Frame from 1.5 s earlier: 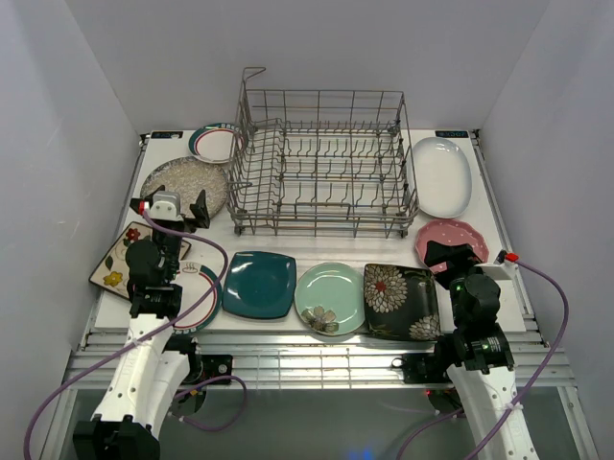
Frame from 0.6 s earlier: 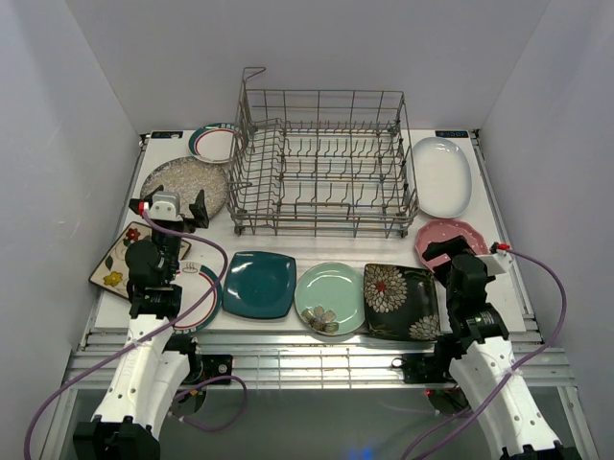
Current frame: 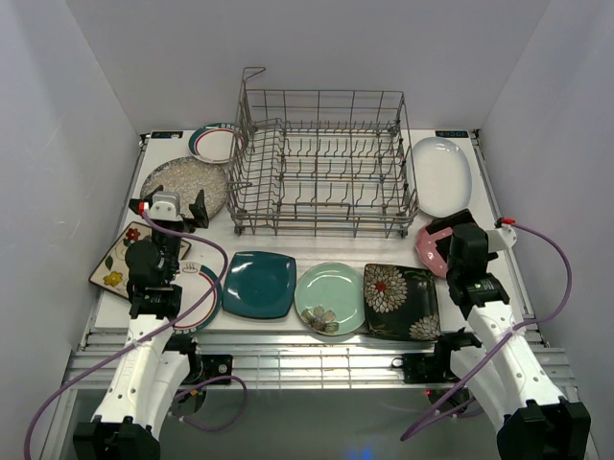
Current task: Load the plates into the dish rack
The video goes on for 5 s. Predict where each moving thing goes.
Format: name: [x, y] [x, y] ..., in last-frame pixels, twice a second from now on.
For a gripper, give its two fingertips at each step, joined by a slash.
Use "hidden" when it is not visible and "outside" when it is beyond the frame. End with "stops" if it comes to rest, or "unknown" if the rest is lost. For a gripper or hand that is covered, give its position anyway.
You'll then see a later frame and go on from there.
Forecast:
pink polka-dot plate: [452, 246] [452, 246] [452, 246] [452, 246] [452, 246] [451, 245] [448, 243] [444, 251] [453, 250] [461, 241] [474, 225]
robot's right gripper: [437, 220]/[454, 246] [446, 219]/[460, 246] [437, 244]/[448, 272] [434, 258]/[442, 287] [436, 264]/[441, 285] [444, 269]/[445, 281] [445, 270]/[445, 271] [453, 283]/[453, 284] [465, 280]/[465, 281] [476, 270]/[476, 271] [491, 255]/[491, 255]

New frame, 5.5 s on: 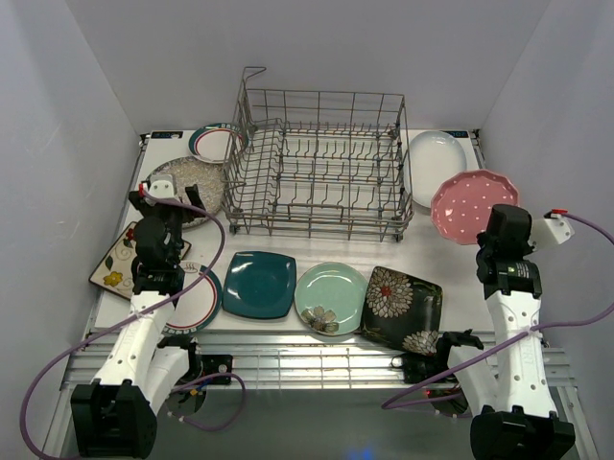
pink polka-dot plate: [475, 207] [468, 184] [445, 157] [417, 131] [393, 122] [405, 92] [402, 116] [401, 100] [394, 105] stops
robot's left gripper: [158, 187]/[194, 185] [161, 188]/[196, 185] [170, 191]/[203, 188] [172, 191]/[205, 188] [177, 190]/[209, 189] [180, 187]/[213, 189] stops
robot's right gripper: [497, 235]/[497, 236] [494, 211]/[495, 212] [474, 178]/[475, 179] [448, 147]/[449, 147] [424, 133]/[425, 133] [426, 90]/[427, 90] [415, 115]/[416, 116] [413, 100]/[414, 101] [406, 105]/[407, 105] [409, 109]/[410, 109] [405, 109]/[406, 110]

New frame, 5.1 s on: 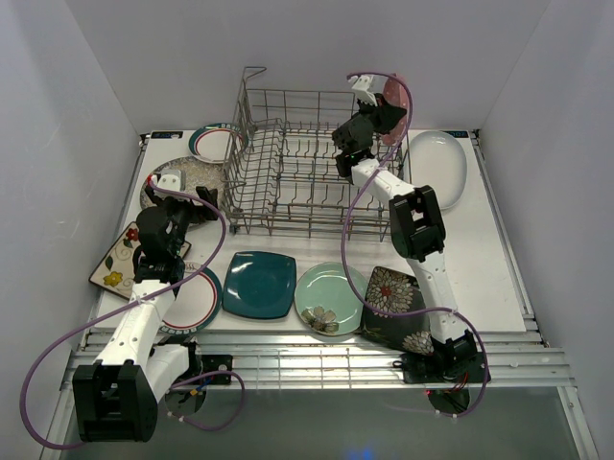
pink polka-dot plate: [394, 109] [390, 110] [387, 111] [385, 112] [385, 114] [383, 121] [381, 126] [382, 126] hidden hidden hidden
robot's right gripper: [405, 109]/[405, 109] [399, 109]/[399, 109] [393, 110]/[394, 110] [389, 110]/[390, 110] [387, 112]/[388, 112] [381, 122]/[384, 122] [378, 125]/[388, 125] [385, 123]/[400, 124] [389, 122]/[408, 125] [385, 126]/[412, 131] [378, 119]/[409, 124]

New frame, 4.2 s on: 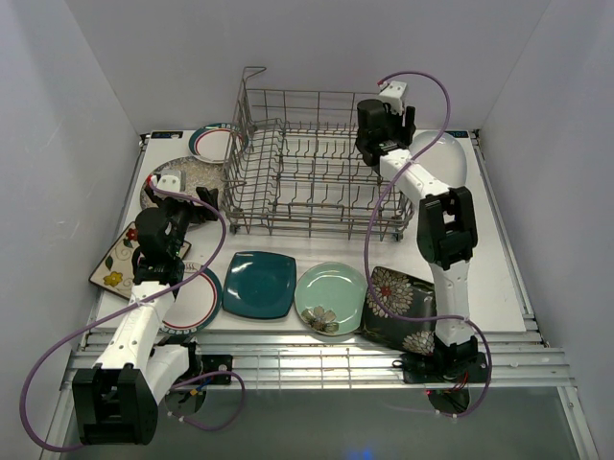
robot's left gripper: [182, 186]/[215, 189] [182, 186]/[215, 189] [183, 186]/[215, 189] [183, 186]/[216, 189] [181, 184]/[215, 188] [182, 185]/[215, 188] [188, 187]/[220, 192] stops
robot's right gripper: [393, 124]/[414, 128] [381, 125]/[410, 130] [374, 112]/[404, 115] [378, 101]/[408, 107] [425, 122]/[452, 141] [431, 169]/[455, 188] [431, 193]/[449, 218] [433, 207]/[450, 233] [434, 203]/[450, 231] [455, 173]/[472, 202] [451, 134]/[465, 165]

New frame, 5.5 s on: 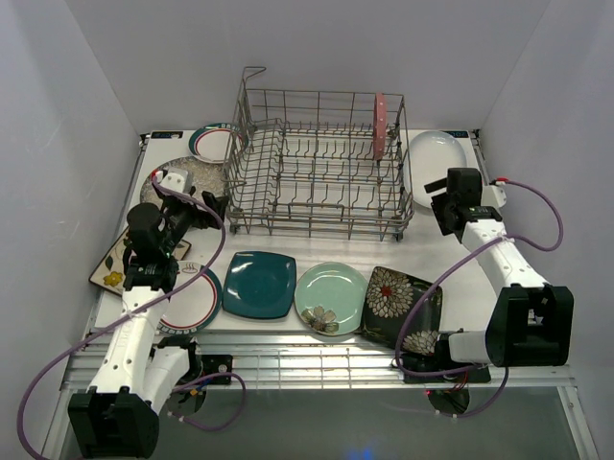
white oval plate: [436, 170] [436, 170] [436, 170] [436, 170] [436, 170] [436, 170] [432, 171] [435, 179] [442, 186] [446, 190] [448, 198]
robot's left gripper: [195, 187]/[226, 196] [192, 186]/[224, 195] [192, 186]/[225, 195] [194, 186]/[225, 195] [194, 187]/[226, 196] [194, 187]/[226, 196] [194, 187]/[226, 196] [195, 187]/[226, 197] [195, 188]/[227, 197] [206, 187]/[236, 204] [233, 168]/[255, 197]
robot's right gripper: [431, 190]/[441, 218] [433, 183]/[444, 211] [426, 189]/[434, 215] [427, 187]/[431, 210] [430, 191]/[430, 209] [430, 200]/[429, 209] [431, 206]/[431, 208] [434, 215]/[434, 216] [444, 223]/[444, 224] [448, 229]/[449, 230] [454, 230]/[455, 232]

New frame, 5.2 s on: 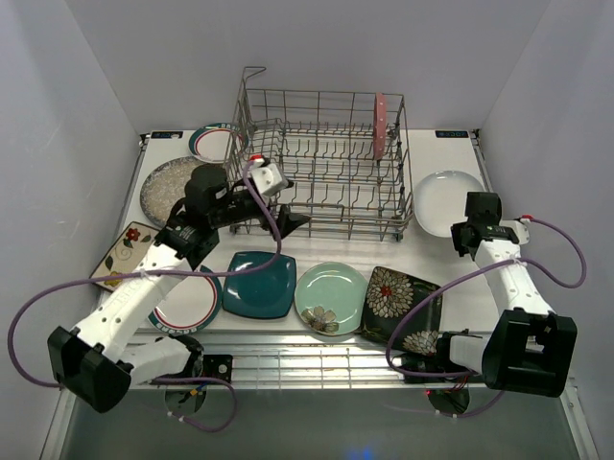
white oval plate: [449, 203] [450, 213] [449, 227] [450, 232] [451, 234] [452, 235] [453, 235] [460, 233] [470, 229] [478, 213] [486, 190]
robot's left gripper: [292, 183]/[308, 215] [350, 192]/[359, 227] [385, 207]/[388, 244] [413, 251]/[404, 286] [434, 245]/[425, 279] [439, 249]/[432, 277] [437, 259]/[435, 268] [445, 270]/[445, 270] [452, 261]/[452, 261] [459, 247]/[459, 247] [466, 229]/[466, 229]
robot's right gripper: [458, 237]/[458, 238] [463, 243]/[464, 245] [467, 255]/[468, 257] [470, 261]/[470, 262] [472, 262]/[473, 264] [473, 264]/[474, 266] [474, 265]/[475, 267] [484, 265]/[486, 268] [491, 256]/[493, 259] [498, 240]/[500, 243] [505, 221]/[508, 224]

